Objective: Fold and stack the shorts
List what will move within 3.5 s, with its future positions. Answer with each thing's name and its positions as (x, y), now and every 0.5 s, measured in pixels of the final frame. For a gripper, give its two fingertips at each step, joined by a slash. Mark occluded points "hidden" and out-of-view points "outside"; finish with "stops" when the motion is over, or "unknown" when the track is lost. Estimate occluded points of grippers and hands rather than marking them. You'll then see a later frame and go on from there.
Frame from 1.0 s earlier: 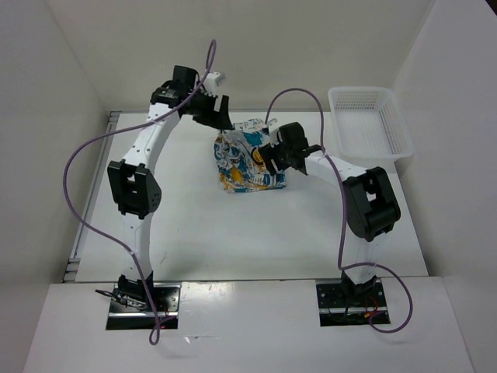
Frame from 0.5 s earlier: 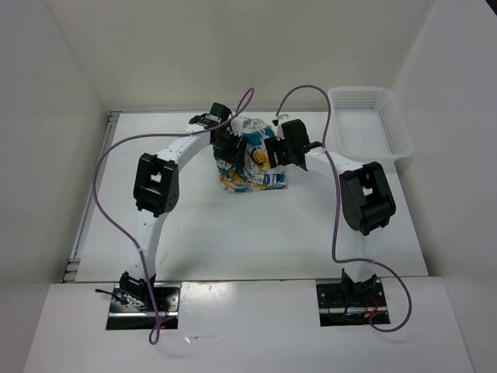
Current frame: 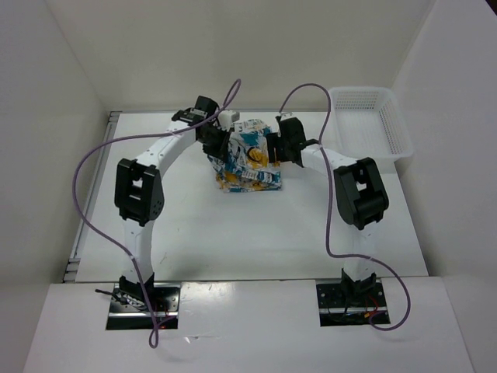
patterned teal, white and yellow shorts: (246, 158) (243, 160) (238, 161) (231, 164) (223, 167) stops
robot's left gripper: (227, 161)/(227, 161) (217, 183)/(217, 183) (211, 184)/(212, 184) (202, 196)/(210, 197) (200, 163)/(218, 166) (188, 150)/(207, 153) (179, 127)/(200, 131) (93, 145)/(120, 140)
robot's right gripper: (272, 157)/(289, 154) (266, 137)/(266, 137) (255, 138)/(255, 138) (257, 138)/(257, 138) (247, 125)/(247, 125) (274, 144)/(274, 144) (289, 142)/(307, 132) (319, 173)/(346, 163)

